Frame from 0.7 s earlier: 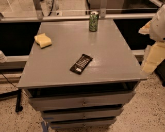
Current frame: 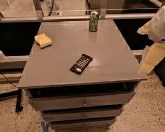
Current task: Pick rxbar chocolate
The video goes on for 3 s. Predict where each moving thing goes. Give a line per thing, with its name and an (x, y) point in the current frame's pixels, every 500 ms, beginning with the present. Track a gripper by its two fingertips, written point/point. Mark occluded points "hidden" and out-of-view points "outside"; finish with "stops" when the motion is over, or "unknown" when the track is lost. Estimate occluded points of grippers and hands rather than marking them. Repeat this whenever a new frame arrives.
robot gripper: (138, 32)/(141, 74) (117, 38)/(118, 75) (98, 41)/(96, 74) (90, 46)/(85, 75) (85, 50)/(79, 75) (82, 53)/(76, 72) (79, 55)/(75, 68)

